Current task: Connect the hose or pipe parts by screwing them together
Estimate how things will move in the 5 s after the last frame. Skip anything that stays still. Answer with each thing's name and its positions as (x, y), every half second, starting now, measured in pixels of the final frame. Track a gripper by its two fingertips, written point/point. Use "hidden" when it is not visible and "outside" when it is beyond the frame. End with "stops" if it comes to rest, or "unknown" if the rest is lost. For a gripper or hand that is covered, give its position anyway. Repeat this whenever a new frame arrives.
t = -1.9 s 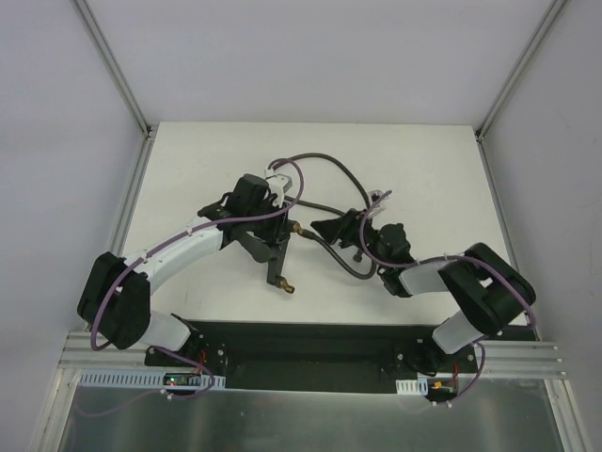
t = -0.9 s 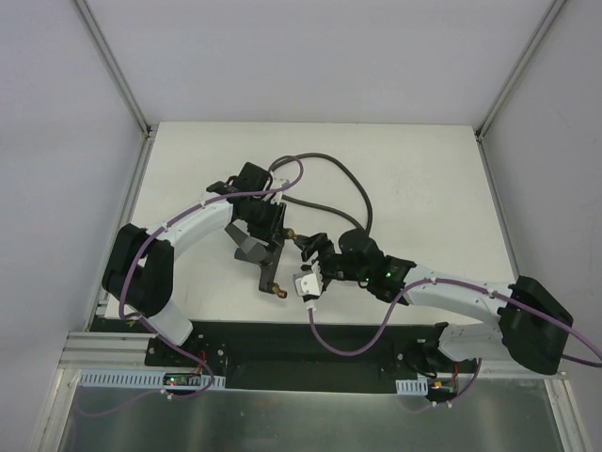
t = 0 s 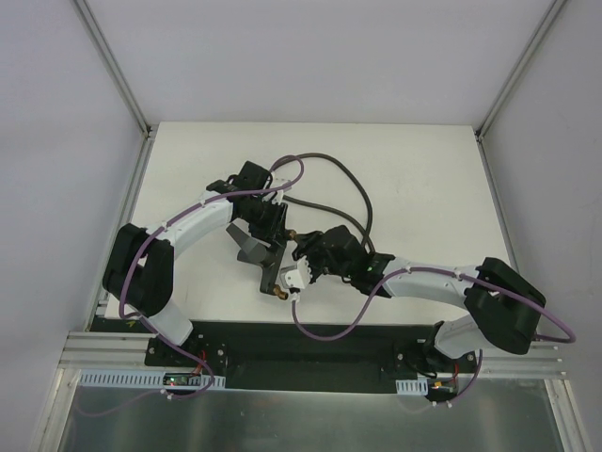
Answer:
robot's left gripper: (278, 243)/(285, 244) (278, 243)/(284, 244) (278, 243)/(285, 245) (280, 238)/(286, 240) (273, 231)/(280, 232) (268, 228)/(275, 230) (276, 230)/(283, 232) (273, 236)/(280, 237) (273, 239)/(279, 240) stops
robot's right gripper: (299, 248)/(296, 238) (301, 243)/(298, 234) (300, 242)/(299, 237) (298, 238)/(299, 233) (291, 229)/(293, 227) (288, 223)/(290, 224) (303, 213)/(319, 200) (298, 256)/(300, 228) (296, 249)/(294, 237) (293, 241)/(292, 234) (291, 240)/(290, 234)

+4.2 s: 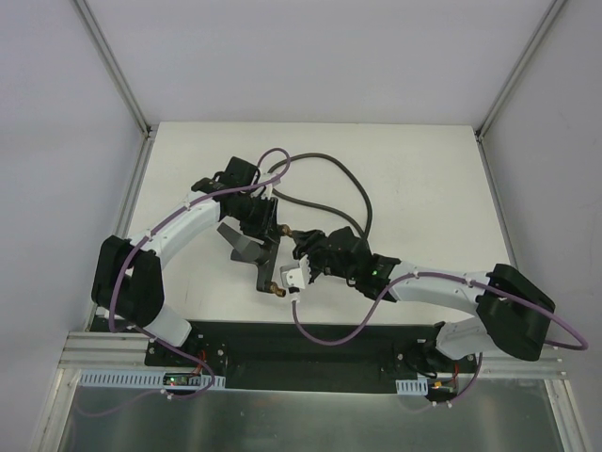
robot's left gripper: (273, 240)/(279, 240) (271, 240)/(278, 241) (270, 240)/(277, 241) (271, 241)/(277, 241) (272, 239)/(278, 240) (274, 234)/(280, 234) (274, 228)/(280, 228) (273, 232)/(280, 232) (270, 237)/(277, 237) (268, 238)/(276, 238) (269, 229)/(276, 230)
robot's right gripper: (295, 247)/(292, 235) (292, 238)/(292, 236) (292, 239)/(291, 233) (295, 240)/(294, 232) (294, 238)/(295, 233) (292, 230)/(295, 228) (297, 218)/(306, 219) (305, 238)/(318, 210) (294, 255)/(289, 232) (290, 241)/(290, 241) (291, 233)/(291, 233)

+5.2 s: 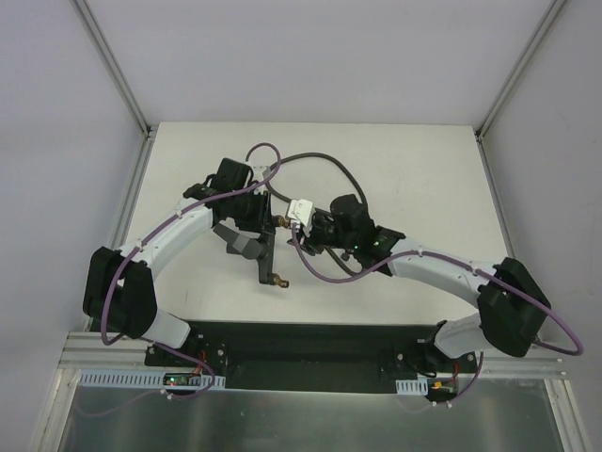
robot's right gripper: (287, 241)/(291, 229) (291, 248)/(292, 225) (293, 236)/(293, 231) (288, 232)/(291, 228) (288, 218)/(290, 220) (310, 208)/(324, 197) (297, 250)/(298, 221) (295, 247)/(292, 228) (294, 235)/(294, 231) (290, 229)/(293, 226) (294, 212)/(299, 214)

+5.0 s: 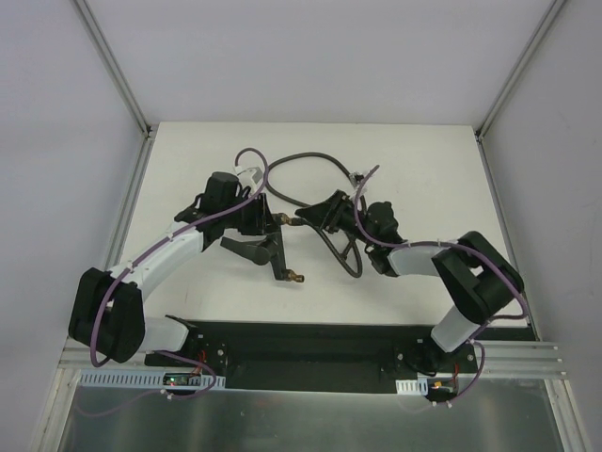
robot's right gripper: (296, 211)/(302, 212) (298, 237)/(310, 209) (296, 250)/(295, 231) (294, 237)/(294, 232) (292, 232)/(295, 229) (295, 217)/(301, 221) (299, 230)/(315, 202) (304, 249)/(303, 227) (297, 234)/(296, 230) (295, 233)/(297, 228) (291, 216)/(293, 215)

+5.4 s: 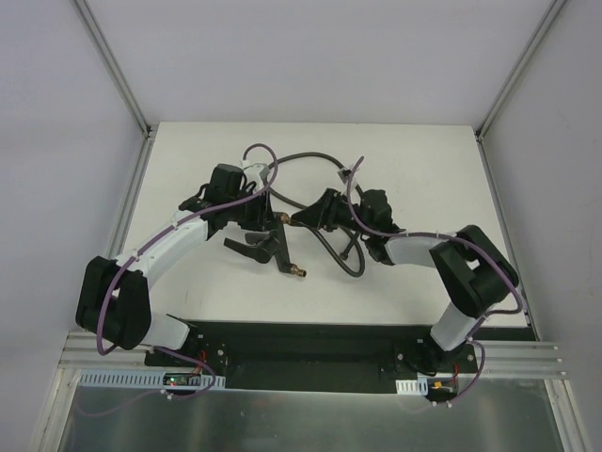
robot's left gripper: (272, 224)/(278, 225) (274, 229)/(280, 230) (274, 232)/(280, 233) (274, 233)/(279, 234) (272, 228)/(277, 229) (267, 224)/(279, 226) (266, 225)/(285, 228) (267, 229)/(282, 231) (282, 233)/(290, 234) (274, 239)/(281, 241) (272, 241)/(279, 243)
robot's right gripper: (292, 215)/(300, 216) (292, 244)/(303, 213) (301, 241)/(299, 225) (297, 232)/(296, 226) (289, 232)/(292, 228) (286, 229)/(289, 228) (287, 231)/(290, 230) (296, 228)/(298, 228) (297, 226)/(299, 227) (306, 217)/(321, 205) (296, 255)/(297, 231)

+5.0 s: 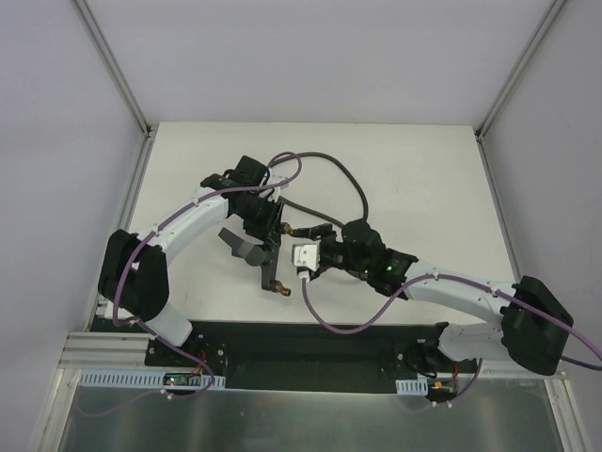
robot's left gripper: (272, 241)/(279, 243) (271, 245)/(278, 246) (270, 239)/(277, 241) (268, 231)/(275, 232) (266, 234)/(273, 236) (272, 234)/(279, 235) (271, 240)/(278, 242) (266, 241)/(273, 242) (266, 232)/(273, 234) (263, 230)/(270, 232) (270, 231)/(277, 233)
robot's right gripper: (296, 255)/(297, 231) (293, 240)/(292, 232) (291, 237)/(293, 232) (286, 223)/(288, 223) (304, 207)/(312, 211) (294, 248)/(301, 219) (298, 246)/(295, 228) (290, 236)/(291, 231) (286, 231)/(289, 228) (284, 218)/(289, 222) (287, 240)/(301, 208)

